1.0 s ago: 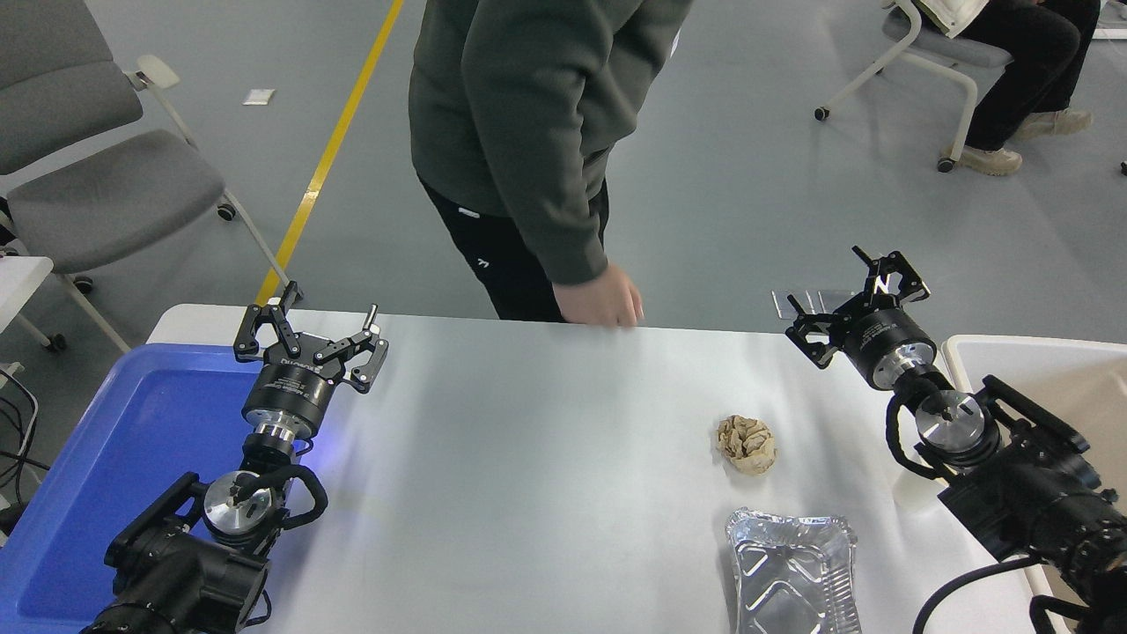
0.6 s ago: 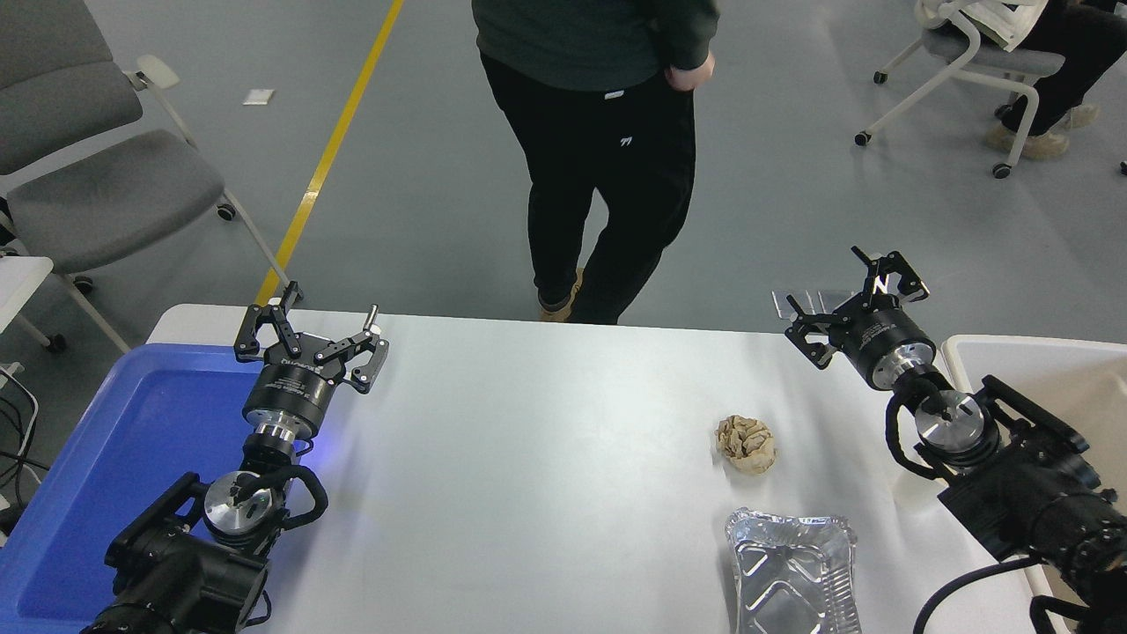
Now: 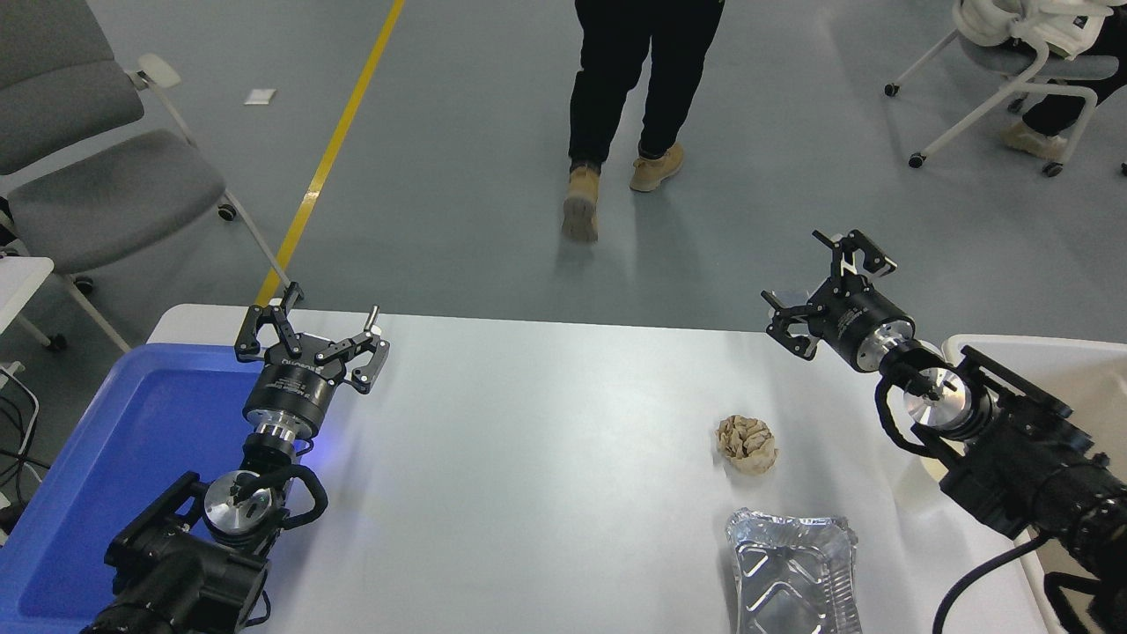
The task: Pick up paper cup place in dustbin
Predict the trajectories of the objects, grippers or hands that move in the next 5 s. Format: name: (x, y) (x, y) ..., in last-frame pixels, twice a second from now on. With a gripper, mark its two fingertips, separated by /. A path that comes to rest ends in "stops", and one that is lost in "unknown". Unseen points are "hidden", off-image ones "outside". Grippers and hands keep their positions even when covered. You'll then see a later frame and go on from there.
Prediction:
robot's right gripper: (811, 234)/(766, 290) (823, 154)/(815, 228) (796, 201)/(850, 247) (828, 321)/(911, 312) (897, 361)/(987, 342) (937, 352)/(1029, 343) (940, 396)/(1023, 390) (950, 433)/(1031, 429) (947, 455)/(1024, 452) (966, 464)/(999, 463) (972, 471)/(972, 471)

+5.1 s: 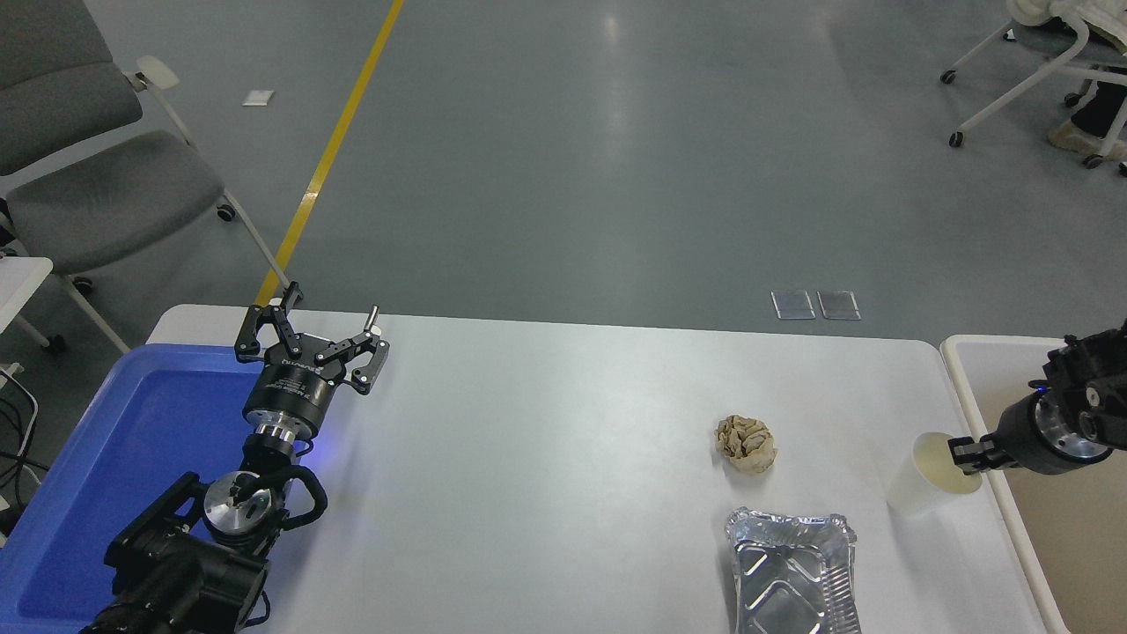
white paper cup: (933, 474) (942, 419) (985, 324) (1075, 231) hidden hidden hidden hidden hidden hidden hidden
robot's right gripper: (971, 472)/(971, 472) (970, 423)/(970, 423) (1038, 304)/(1038, 304) outside outside outside outside outside outside/(1125, 442) (1058, 157)/(1057, 234) (921, 89)/(982, 140)

